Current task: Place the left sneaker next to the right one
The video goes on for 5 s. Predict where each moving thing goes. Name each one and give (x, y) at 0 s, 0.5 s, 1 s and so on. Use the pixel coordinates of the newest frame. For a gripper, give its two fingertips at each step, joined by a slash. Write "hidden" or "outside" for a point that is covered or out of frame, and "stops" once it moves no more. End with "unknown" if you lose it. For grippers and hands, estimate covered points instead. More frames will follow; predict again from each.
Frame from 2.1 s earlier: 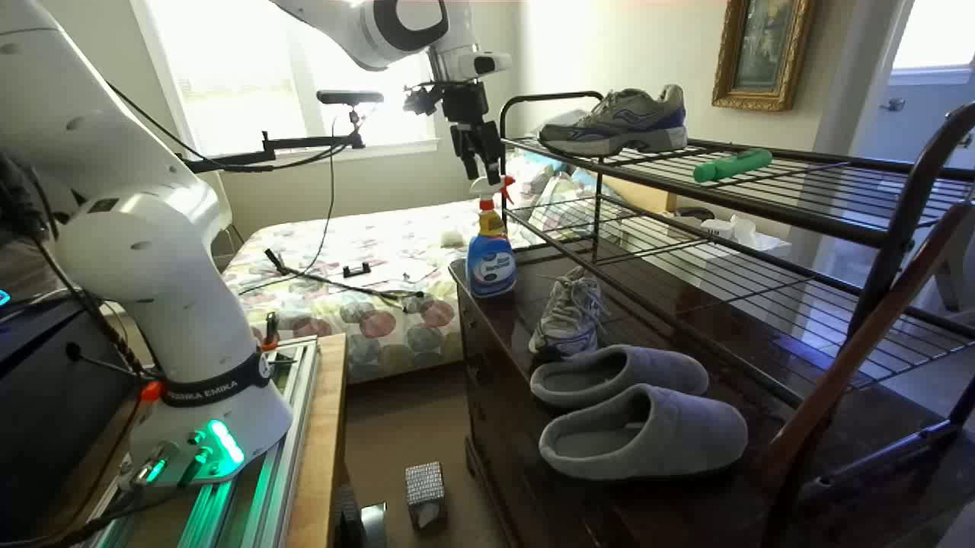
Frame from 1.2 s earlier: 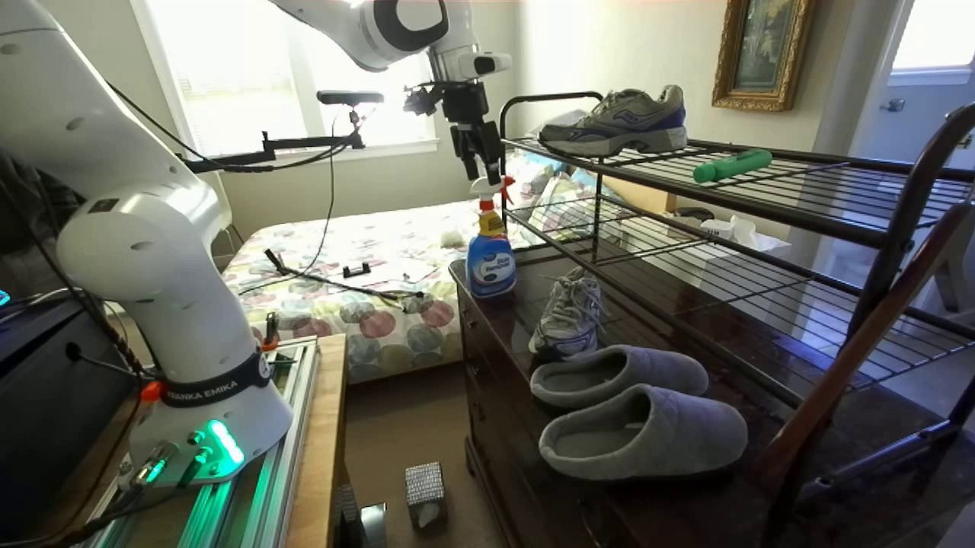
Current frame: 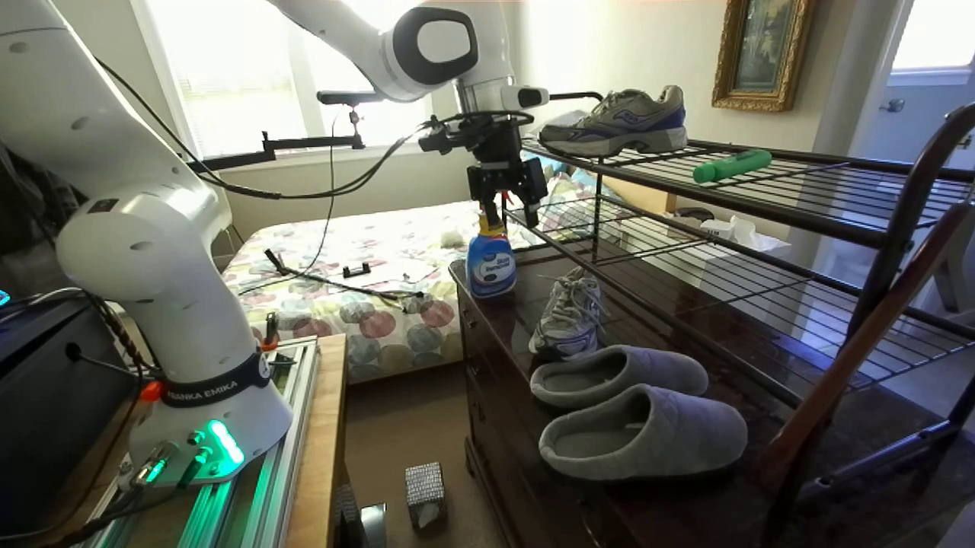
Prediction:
gripper: (533, 227)/(497, 225) (553, 282)/(505, 275) (559, 303)/(508, 296) (557, 329)/(502, 320) (556, 341)/(506, 326) (561, 338)/(511, 324) (578, 350)/(527, 336) (583, 360)/(534, 345) (563, 364)/(514, 346) (570, 368)/(523, 347) (570, 367)/(526, 344)

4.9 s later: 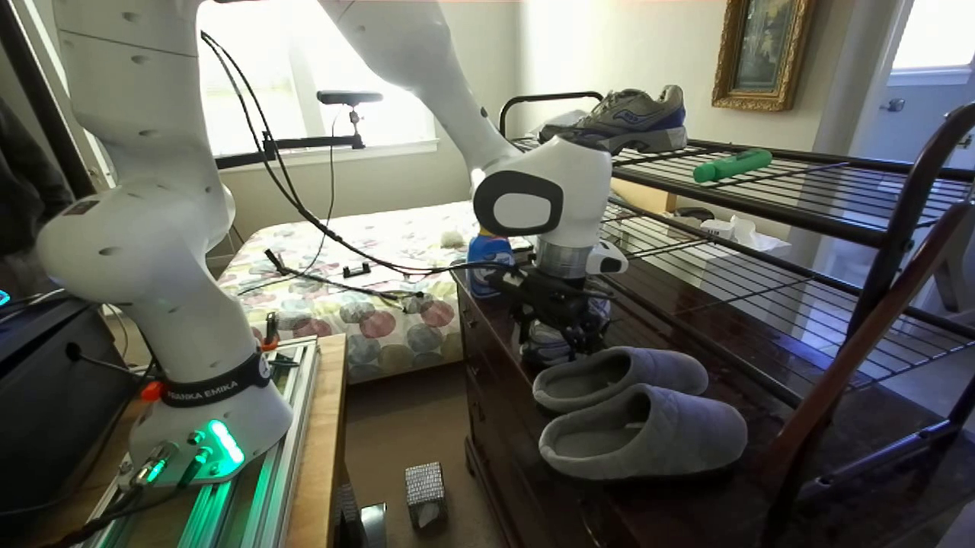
grey slipper: (619, 379) (619, 379) (619, 379) (619, 379) (619, 379) (619, 379) (619, 379) (621, 401) stops
grey slipper: (644, 435) (644, 435) (644, 435) (644, 435) (644, 435) (644, 435) (644, 435) (664, 459) (670, 465) stops
gripper: (569, 368)/(525, 345) (581, 364)/(542, 341) (576, 360)/(533, 342) (582, 357)/(537, 341) (584, 361)/(539, 345) (582, 362)/(545, 349) (582, 362)/(546, 349) (575, 398)/(531, 384) (572, 398)/(527, 385) (574, 379)/(521, 364) (593, 374)/(538, 363)

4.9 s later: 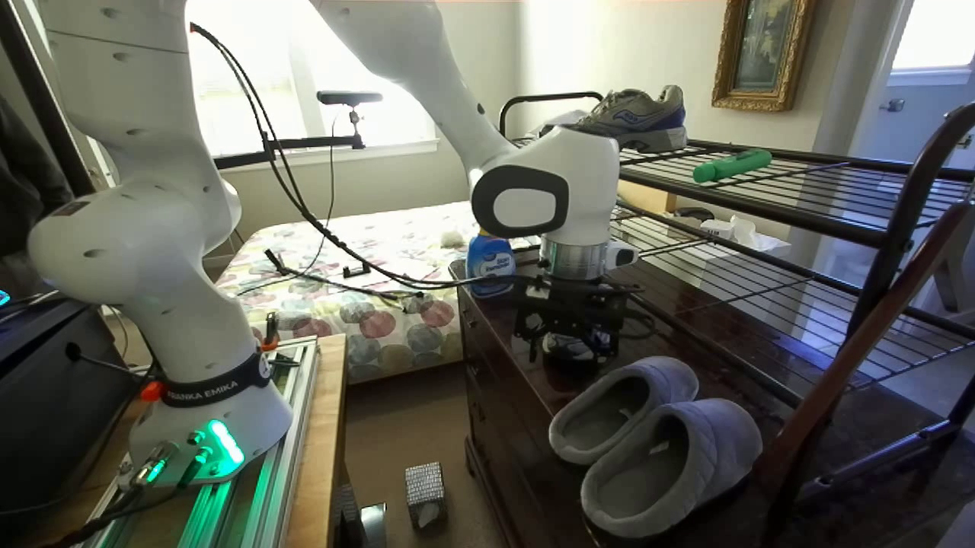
gripper: (590, 374)/(535, 362) (592, 374)/(538, 364) (589, 365)/(534, 360) (592, 356)/(539, 350) (594, 346)/(541, 339) (594, 322)/(545, 319) (589, 324)/(542, 320) (601, 328)/(555, 326) (586, 329)/(541, 325) (586, 325)/(539, 321) (579, 323)/(533, 318)

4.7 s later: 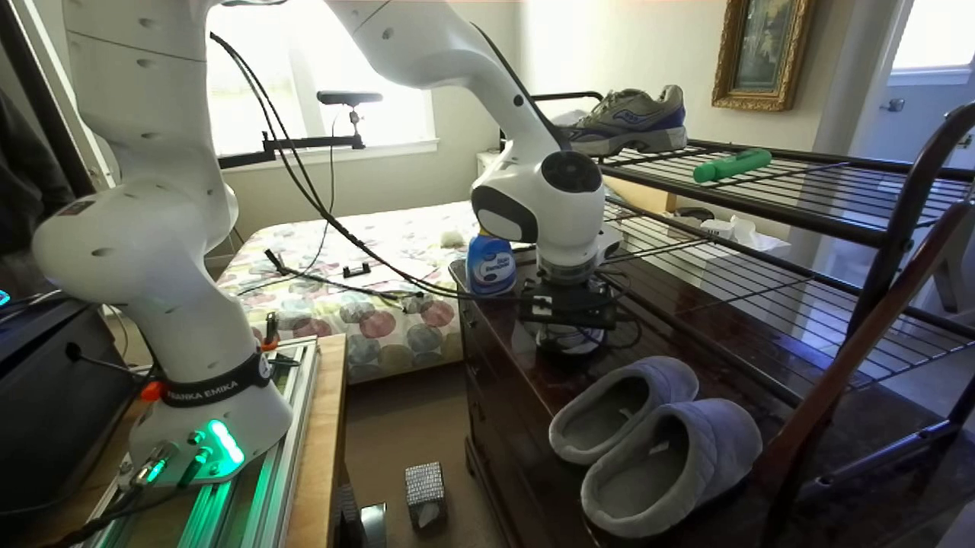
gripper: (585, 324)/(539, 319) (567, 324)/(521, 316) (566, 332)/(518, 323) (577, 330)/(529, 322) (576, 321)/(530, 312) (581, 332)/(541, 316) (580, 331)/(540, 313) (590, 325)/(549, 307) (603, 313)/(562, 296) (605, 319)/(568, 302) (601, 318)/(577, 307)

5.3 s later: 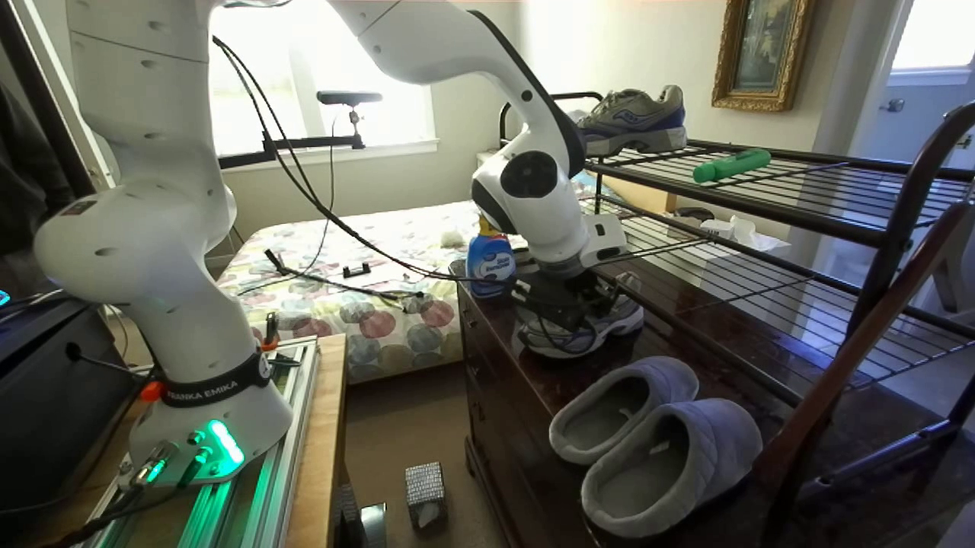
grey and white sneaker: (580, 318) (561, 326) (531, 341) stops
gripper: (599, 317)/(581, 308) (586, 320)/(567, 313) (547, 333)/(527, 326) (542, 332)/(521, 325) (553, 324)/(531, 318) (548, 317)/(525, 310) (559, 320)/(510, 306) (566, 328)/(516, 313) (558, 336)/(510, 318) (567, 337)/(520, 321) (572, 338)/(536, 325)

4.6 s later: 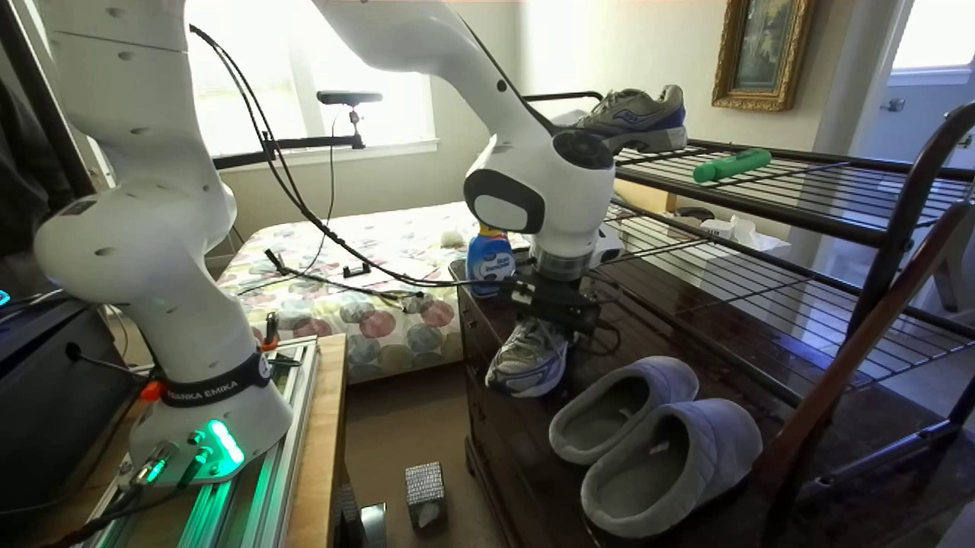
grey and white sneaker: (532, 349) (532, 348) (533, 346) (530, 348) (514, 352) (507, 336) (502, 311) (498, 296) (508, 277) (522, 231) (533, 189)
gripper: (568, 338)/(521, 322) (572, 337)/(538, 326) (572, 338)/(542, 327) (563, 338)/(532, 328) (546, 334)/(513, 326) (533, 325)/(498, 321) (526, 296)/(490, 297) (524, 277)/(485, 280) (526, 267)/(488, 275) (530, 220)/(493, 234) (547, 161)/(509, 178)

